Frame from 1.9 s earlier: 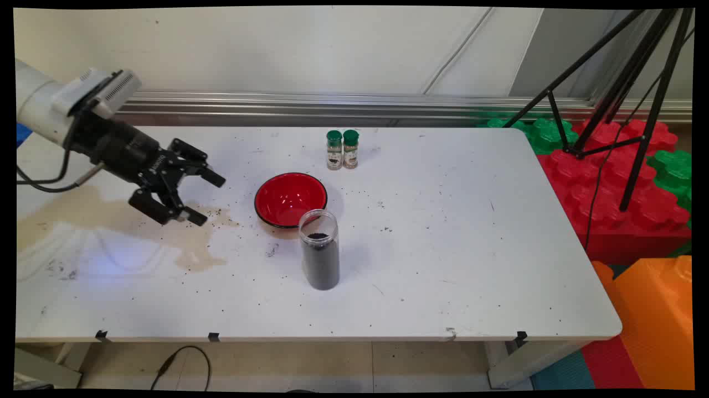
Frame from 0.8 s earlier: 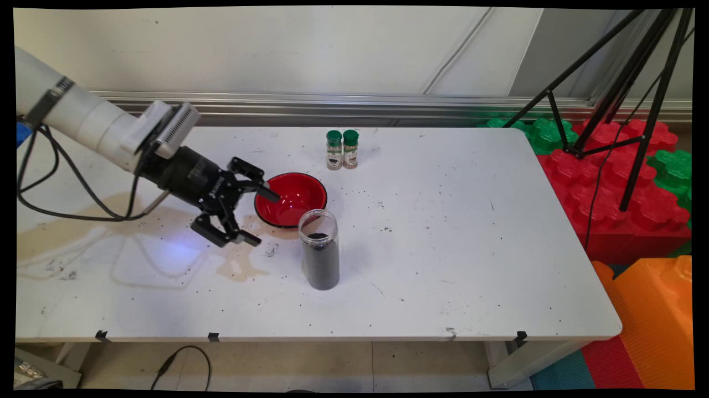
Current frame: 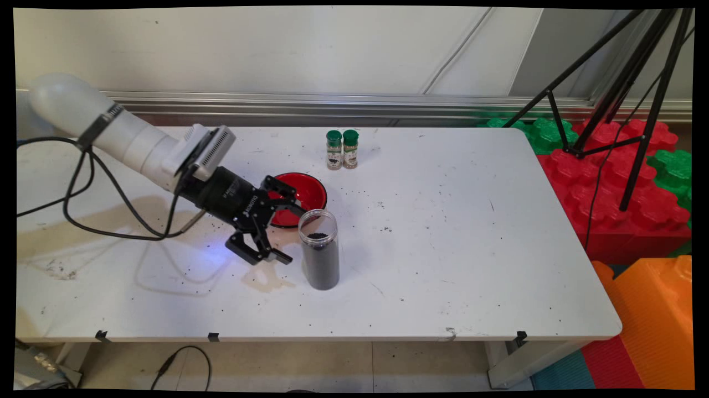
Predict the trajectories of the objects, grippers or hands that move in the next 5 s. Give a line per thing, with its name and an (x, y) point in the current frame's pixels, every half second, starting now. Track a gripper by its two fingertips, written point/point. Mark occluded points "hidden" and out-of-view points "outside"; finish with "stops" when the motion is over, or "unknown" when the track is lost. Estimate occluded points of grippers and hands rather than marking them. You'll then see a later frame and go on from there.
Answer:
clear jar of dark granules: (320, 250) (320, 250) (321, 250) (323, 248) (323, 241) (324, 223) (325, 192) (322, 152) (314, 124) (299, 106) (288, 99)
black robot gripper: (291, 261)/(309, 216) (304, 266)/(322, 223) (316, 268)/(331, 231) (324, 262)/(334, 233) (325, 254)/(334, 226) (327, 237)/(335, 209) (326, 204)/(333, 180) (323, 164)/(328, 141) (316, 137)/(320, 115) (304, 116)/(307, 97) (293, 110)/(295, 91)

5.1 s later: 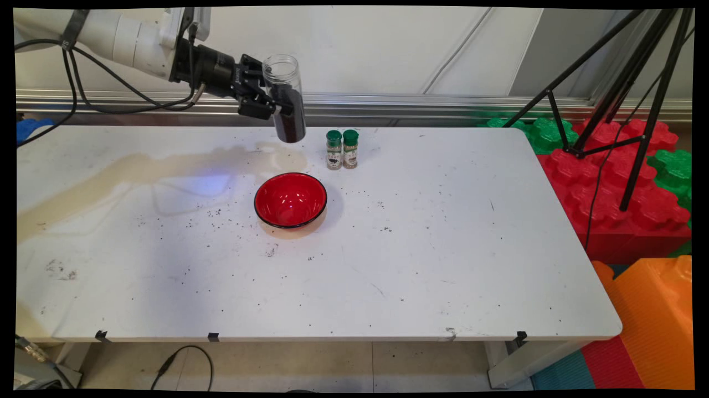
clear jar of dark granules: (286, 98) (278, 99) (272, 104) (270, 109) (269, 114) (269, 117) (269, 120) (272, 123) (275, 125) stops
black robot gripper: (290, 109)/(292, 90) (283, 111)/(285, 90) (278, 117)/(281, 93) (276, 122)/(279, 96) (275, 128)/(278, 101) (275, 133)/(278, 104) (275, 138)/(279, 108) (278, 141)/(282, 112) (282, 141)/(287, 115) (285, 139)/(289, 115) (287, 136)/(292, 114)

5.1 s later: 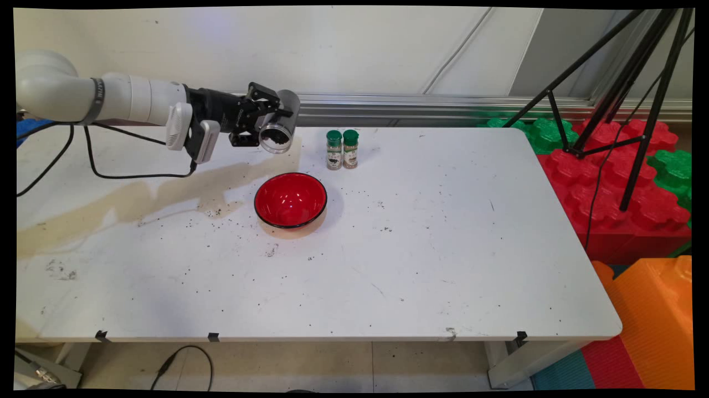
clear jar of dark granules: (280, 122) (282, 119) (285, 117) (287, 116) (289, 116) (290, 117) (292, 118) (294, 119) stops
black robot gripper: (288, 135)/(292, 114) (291, 130)/(295, 112) (293, 126)/(297, 112) (296, 124)/(298, 112) (297, 123)/(300, 113) (299, 122)/(301, 115) (301, 122)/(303, 117) (303, 122)/(305, 119) stops

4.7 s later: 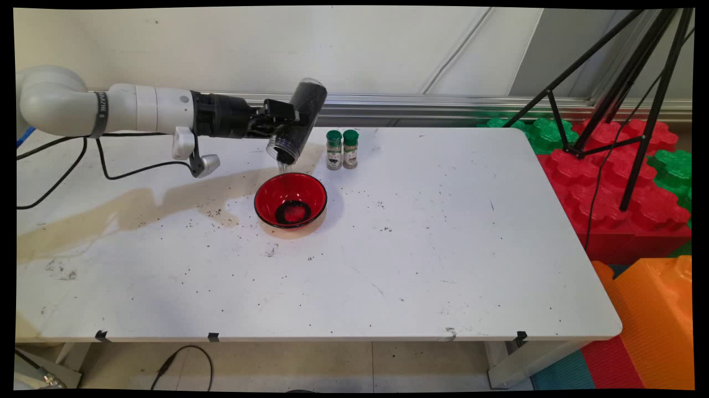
black robot gripper: (307, 124)/(308, 123) (307, 124)/(308, 123) (307, 124)/(308, 123) (307, 125)/(308, 124) (308, 126)/(309, 126) (308, 127)/(309, 127) (307, 130)/(308, 126) (306, 132)/(307, 124) (303, 135)/(306, 117) (299, 133)/(303, 109) (296, 132)/(299, 101)

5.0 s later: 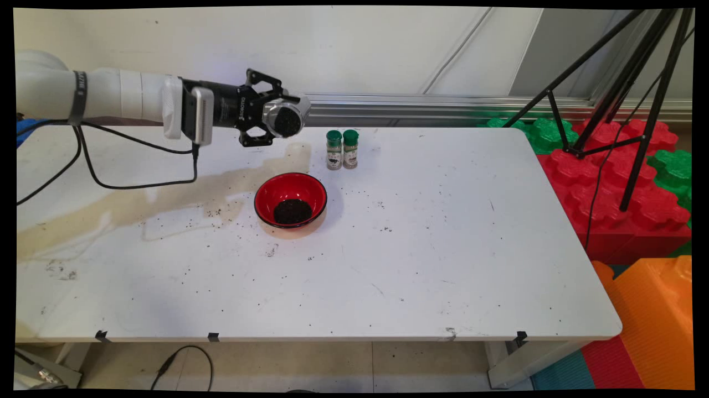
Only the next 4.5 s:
clear jar of dark granules: (287, 116) (283, 106) (284, 105) (287, 108) (297, 125) (306, 155) (310, 192) (311, 221) (310, 240) (309, 250)
black robot gripper: (296, 132)/(299, 101) (290, 124)/(294, 91) (291, 122)/(294, 90) (295, 124)/(297, 94) (305, 140)/(308, 112) (312, 172)/(316, 142) (314, 211)/(320, 180) (314, 239)/(321, 208) (314, 257)/(321, 226) (314, 266)/(321, 235)

